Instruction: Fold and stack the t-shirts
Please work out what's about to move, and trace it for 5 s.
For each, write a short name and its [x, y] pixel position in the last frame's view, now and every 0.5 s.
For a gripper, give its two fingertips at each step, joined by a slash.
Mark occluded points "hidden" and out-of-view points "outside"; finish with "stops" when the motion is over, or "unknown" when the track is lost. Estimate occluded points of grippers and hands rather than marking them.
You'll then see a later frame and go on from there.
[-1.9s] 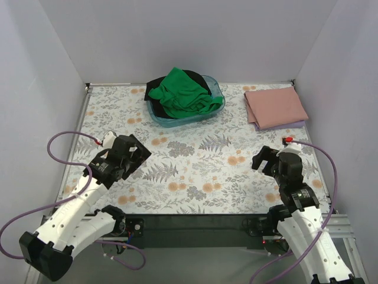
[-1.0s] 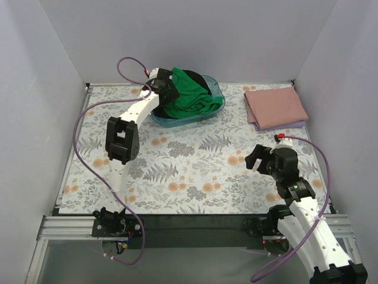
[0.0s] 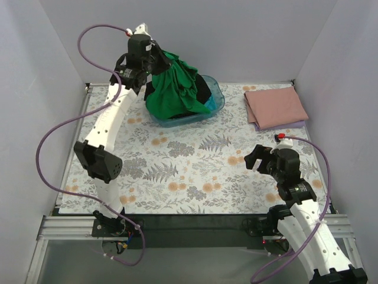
green t-shirt: [175, 90] [194, 112] [199, 181] [190, 183] [196, 175] [206, 169] [208, 168] [209, 167] [208, 161] [194, 159] [194, 177]
robot's left gripper: [171, 62]/[173, 61] [193, 57]/[194, 58] [154, 143]/[171, 134] [136, 174]/[152, 159] [143, 184]/[159, 170] [147, 183]/[163, 169] [161, 155]/[174, 147] [170, 149]/[171, 149] [144, 122]/[145, 121] [103, 115]/[103, 115] [127, 163]/[142, 147]
robot's right gripper: [246, 157]/[263, 159] [244, 156]/[262, 158] [245, 159]/[263, 162] [208, 196]/[224, 190] [218, 158]/[235, 161] [230, 145]/[248, 146] [239, 178]/[257, 183] [247, 179]/[247, 179] [272, 138]/[272, 138] [302, 121]/[302, 121] [253, 148]/[271, 151]

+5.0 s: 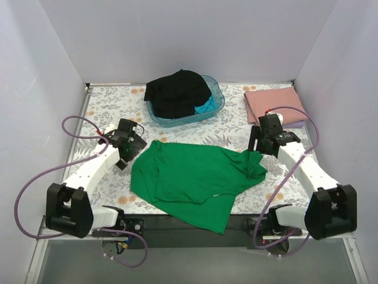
green t-shirt: [195, 179] [195, 179] [195, 179] [195, 179] [195, 179] [199, 181] [210, 183] [210, 183] [210, 183] [210, 183] [214, 164]
robot's left gripper: [127, 163]/[142, 147] [115, 166]/[126, 146] [114, 181]/[122, 160] [115, 178]/[124, 157] [116, 177]/[125, 156] [129, 182]/[138, 163] [138, 186]/[149, 171] [151, 198]/[163, 186] [150, 194]/[165, 184] [157, 196]/[165, 191] [165, 178]/[166, 178]
robot's right gripper: [252, 148]/[271, 151] [180, 177]/[193, 165] [136, 179]/[146, 171] [142, 171]/[145, 169] [148, 166]/[148, 166] [205, 144]/[205, 144] [246, 137]/[246, 137] [247, 141]/[247, 141] [249, 145]/[249, 145] [252, 147]/[252, 147] [256, 142]/[256, 142]

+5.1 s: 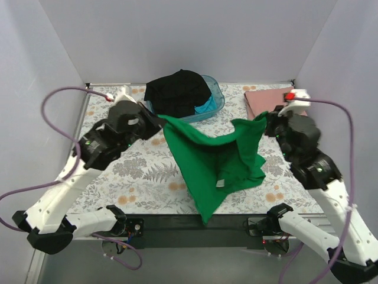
green t-shirt: [216, 157] [223, 107] [203, 142] [187, 164] [182, 170] [183, 167] [186, 161] [190, 152] [189, 151] [188, 153] [188, 154]
robot's left gripper: [164, 121]/[165, 120] [101, 62]/[101, 61] [80, 69]/[80, 68] [115, 124]/[119, 120] [113, 137]/[126, 119] [131, 180]/[142, 163] [134, 164]/[145, 147] [134, 155]/[144, 138] [124, 180]/[133, 160] [125, 187]/[134, 167] [123, 184]/[132, 164]
robot's right gripper: [268, 113]/[268, 113] [356, 72]/[356, 72] [307, 75]/[307, 75] [232, 102]/[232, 102] [218, 116]/[237, 113] [217, 176]/[234, 175] [224, 148]/[242, 148] [230, 130]/[248, 129] [216, 185]/[230, 181] [209, 184]/[209, 184] [176, 192]/[193, 183]

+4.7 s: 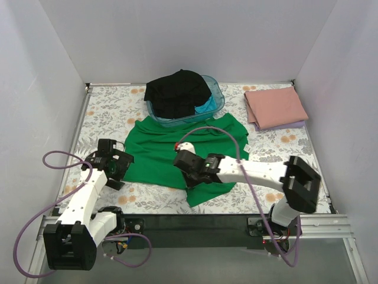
green t-shirt: [188, 154] [188, 154] [188, 154] [190, 156] [190, 157] [190, 158] [190, 158] [190, 158] [190, 157] [189, 144] [197, 118]
robot's left gripper: [123, 183]/[132, 163] [123, 184]/[132, 164] [123, 186]/[132, 166] [125, 190]/[135, 170] [124, 196]/[132, 176] [129, 189]/[129, 188] [129, 189]/[130, 188] [129, 185]/[130, 184] [128, 182]/[129, 181] [120, 139]/[120, 137] [74, 84]/[74, 82]
robot's right gripper: [187, 182]/[189, 181] [187, 195]/[205, 186] [205, 182]/[222, 181] [228, 168]/[247, 169] [230, 171]/[249, 171] [232, 177]/[251, 177] [230, 201]/[246, 200] [229, 201]/[240, 200] [233, 198]/[233, 198] [243, 144]/[243, 144] [314, 82]/[314, 82]

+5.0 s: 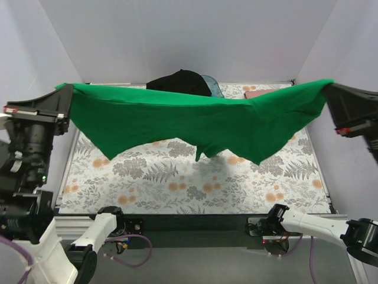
green t-shirt: [198, 117] [195, 149] [190, 169] [189, 172] [188, 168] [187, 173] [187, 177] stops
robot's left gripper: [70, 83]/[70, 81] [67, 78]/[67, 76] [119, 121]/[119, 119] [131, 126]/[132, 125] [131, 118]/[132, 117] [133, 129]/[133, 128] [131, 132]/[132, 132] [128, 137]/[129, 136] [125, 144]/[130, 139] [120, 145]/[133, 130] [171, 151]/[189, 142]
robot's right gripper: [321, 79]/[321, 79] [351, 74]/[351, 74] [253, 96]/[253, 96] [242, 101]/[242, 101] [240, 100]/[240, 100] [242, 123]/[242, 123] [242, 143]/[242, 143] [239, 166]/[239, 166] [239, 169]/[239, 169] [236, 160]/[236, 160] [236, 142]/[236, 142]

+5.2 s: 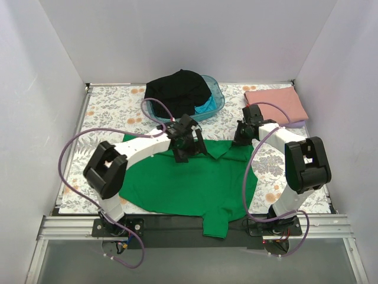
robot's left gripper: [188, 161]/[206, 154] [207, 167]/[221, 161] [219, 161]/[221, 160] [217, 161]/[218, 160] [213, 161]/[221, 157] [217, 157]/[218, 156] [217, 163]/[218, 162] [216, 164]/[220, 162] [216, 168]/[217, 168] [213, 175]/[214, 174] [209, 179]/[210, 178]
robot's right gripper: [233, 143]/[233, 143] [233, 148]/[233, 148] [233, 150]/[233, 150] [235, 151]/[235, 151] [234, 149]/[234, 149] [234, 149]/[234, 149] [236, 149]/[236, 149] [238, 152]/[238, 152] [239, 157]/[239, 157] [240, 172]/[240, 172] [242, 180]/[242, 180]

